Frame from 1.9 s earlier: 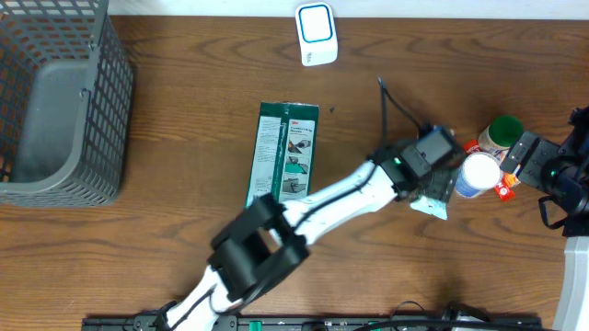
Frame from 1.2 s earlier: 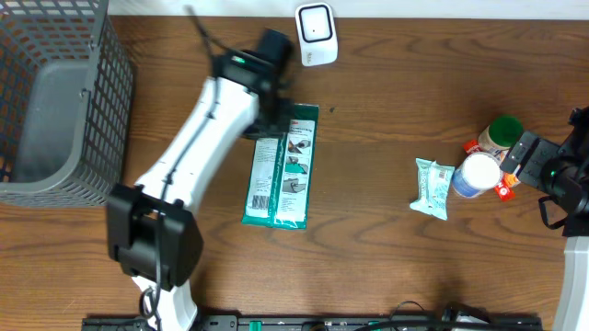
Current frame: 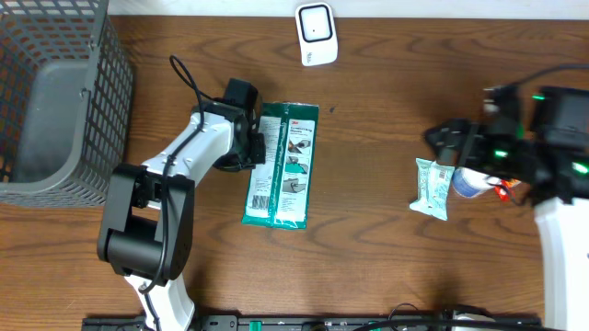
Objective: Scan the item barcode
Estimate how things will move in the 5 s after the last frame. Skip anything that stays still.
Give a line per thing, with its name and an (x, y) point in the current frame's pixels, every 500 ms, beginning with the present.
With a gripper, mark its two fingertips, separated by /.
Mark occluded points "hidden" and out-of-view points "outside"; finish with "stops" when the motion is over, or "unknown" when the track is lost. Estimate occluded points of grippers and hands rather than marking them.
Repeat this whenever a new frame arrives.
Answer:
green 3M gloves package: (282, 165) (282, 165) (280, 165) (277, 165) (271, 166) (272, 165) (317, 148) (395, 94) (401, 59) (358, 37) (319, 12)
robot's left gripper: (248, 165)/(249, 165) (249, 171)/(250, 170) (249, 170)/(250, 170) (247, 172)/(249, 172) (247, 172)/(248, 172) (250, 171)/(251, 171) (207, 134)/(210, 132) (179, 107)/(197, 101) (161, 106)/(197, 93) stops
robot's right gripper: (424, 135)/(459, 146) (340, 147)/(370, 151) (301, 171)/(326, 174) (276, 173)/(291, 174) (271, 178)/(281, 177) (272, 175)/(272, 175) (320, 159)/(320, 159) (393, 126)/(393, 126) (406, 70)/(406, 70) (343, 18)/(343, 18) outside

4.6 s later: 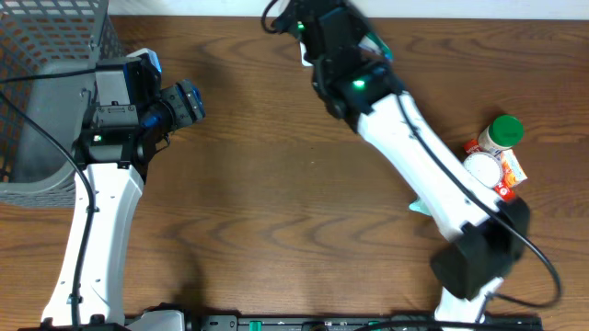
green 3M gloves package: (350, 32) (311, 7) (276, 17) (274, 18) (278, 20) (300, 17) (370, 46) (391, 82) (396, 118) (399, 140) (399, 140)
robot's right gripper: (336, 14)/(336, 14) (310, 3)/(310, 3) (291, 21)/(291, 21) (289, 27)/(289, 27) (291, 28)/(291, 28) (296, 20)/(296, 20) (371, 28)/(371, 28) (417, 124)/(417, 124) (401, 144)/(442, 146) (409, 117)/(454, 118) (413, 116)/(458, 118)

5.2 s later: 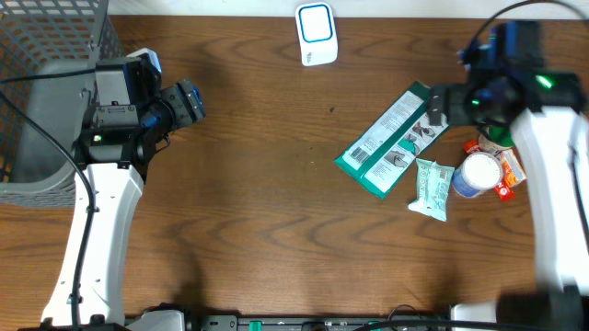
robot's left gripper: (161, 107)/(197, 94) (161, 107)/(197, 94) (161, 107)/(197, 94) (161, 107)/(197, 94) (161, 107)/(197, 94) (161, 107)/(197, 94) (161, 107)/(197, 94) (142, 129)/(183, 116) (106, 191)/(154, 178) (121, 234)/(165, 225) (89, 190)/(138, 187)
robot's right gripper: (431, 106)/(482, 107) (492, 182)/(572, 175) (475, 184)/(551, 180) (444, 176)/(506, 173) (421, 190)/(472, 185) stops

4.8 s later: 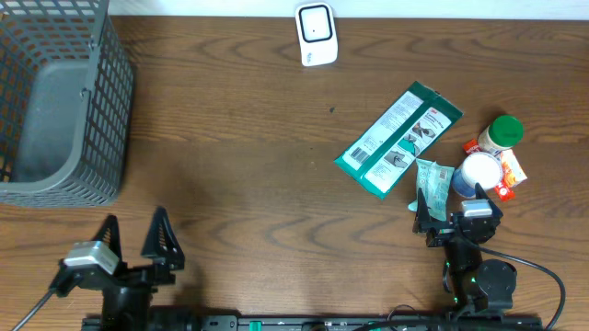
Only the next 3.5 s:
robot's left gripper: (117, 213)/(162, 206) (87, 181)/(137, 183) (122, 173)/(164, 171) (143, 179)/(181, 174) (154, 189)/(194, 185) (158, 189)/(198, 188) stops

